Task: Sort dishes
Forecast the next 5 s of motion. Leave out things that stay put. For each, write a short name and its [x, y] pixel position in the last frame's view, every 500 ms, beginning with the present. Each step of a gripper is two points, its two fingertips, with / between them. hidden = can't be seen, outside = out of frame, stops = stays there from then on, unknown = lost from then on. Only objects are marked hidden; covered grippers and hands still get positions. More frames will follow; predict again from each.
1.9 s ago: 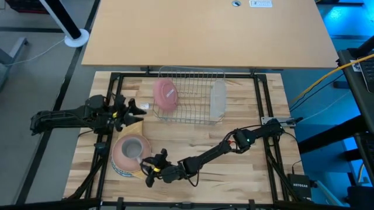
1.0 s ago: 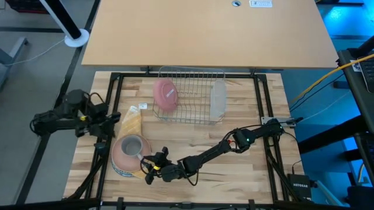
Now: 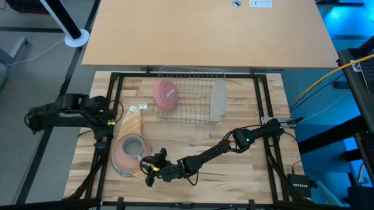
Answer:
grey mug: [133, 147] [133, 147] [133, 147] [134, 146] [135, 146] [135, 146] [135, 145] [139, 139] [160, 123] [207, 98] [234, 101]
robot's left gripper: [113, 138]/[113, 138] [114, 144]/[114, 144] [121, 152]/[121, 152] [128, 161]/[128, 161] [126, 163]/[126, 163] [125, 161]/[125, 161] [126, 152]/[126, 152] [119, 142]/[119, 142] stops
robot's right gripper: [140, 163]/[142, 159] [140, 162]/[142, 158] [140, 162]/[142, 158] [140, 162]/[142, 158] [140, 161]/[141, 159] [139, 160]/[141, 158] [137, 158]/[138, 156] [141, 155]/[142, 153] [158, 140]/[160, 138] [211, 110]/[213, 108] [230, 114]/[232, 113]

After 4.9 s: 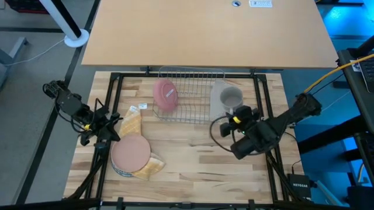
grey mug: [231, 99] [242, 106] [239, 111] [241, 113] stops
robot's left gripper: [120, 140]/[120, 140] [124, 140]/[124, 140] [129, 139]/[129, 139] [133, 142]/[133, 142] [135, 148]/[135, 149] [137, 148]/[135, 151] [137, 148]/[135, 151] [129, 157]/[128, 160] [123, 170]/[122, 173] [122, 173]/[121, 177] [117, 175]/[116, 178]
robot's right gripper: [227, 113]/[229, 112] [235, 117]/[237, 117] [234, 119]/[235, 119] [235, 123]/[239, 122] [233, 128]/[237, 127] [233, 128]/[237, 128] [235, 126]/[240, 126] [234, 139]/[240, 138] [217, 152]/[221, 150] [212, 153]/[216, 151] [210, 156]/[214, 153]

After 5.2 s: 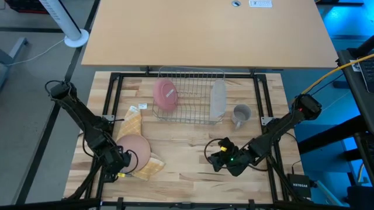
robot's left gripper: [117, 172]/[117, 174] [119, 168]/[119, 171] [122, 165]/[119, 172] [121, 167]/[118, 174] [121, 166]/[119, 173] [120, 166]/[119, 171] [119, 169]/[119, 170] [119, 171]/[119, 172] [121, 171]/[120, 176] [126, 169]/[125, 174] [126, 168]/[126, 173]

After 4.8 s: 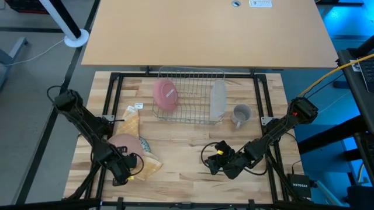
light pink plate: [124, 152] [123, 149] [124, 144] [124, 144] [129, 142] [142, 124] [155, 107] [169, 89] [180, 85] [175, 89] [174, 92]
robot's left gripper: [126, 168]/[126, 173] [123, 164]/[123, 170] [124, 161]/[124, 163] [123, 163]/[123, 163] [128, 163]/[128, 163] [141, 165]/[141, 165] [152, 139]/[152, 139] [166, 105]/[166, 105] [177, 96]/[177, 96] [172, 95]/[172, 95] [171, 96]/[171, 96]

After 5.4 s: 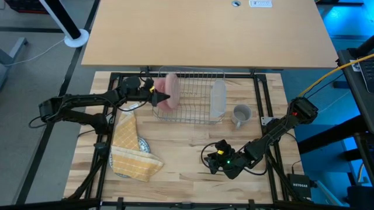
robot's left gripper: [170, 96]/[170, 97] [168, 95]/[169, 96] [160, 97]/[161, 98] [157, 89]/[158, 90] [156, 111]/[155, 113] [137, 148]/[136, 150] [127, 154]/[126, 156] [128, 153]/[128, 156] [127, 154]/[127, 157] [130, 151]/[128, 159] [133, 148]/[131, 156]

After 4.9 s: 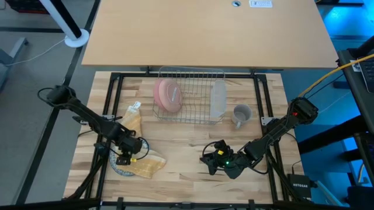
yellow checked towel: [136, 146] [137, 144] [135, 130] [133, 115] [133, 112] [135, 114] stops
robot's left gripper: [133, 149]/[131, 157] [133, 151]/[133, 152] [126, 134]/[126, 134] [128, 115]/[128, 115] [130, 115]/[131, 117] [129, 113]/[131, 118] [126, 132]/[127, 137] [124, 149]/[126, 154] [132, 161]/[133, 166] [131, 174]/[131, 179] [130, 168]/[130, 174]
robot's right gripper: [200, 159]/[203, 156] [200, 159]/[203, 156] [200, 159]/[203, 156] [200, 159]/[203, 156] [200, 159]/[203, 156] [200, 159]/[203, 156] [196, 158]/[199, 154] [188, 162]/[190, 159] [183, 167]/[185, 163] stops

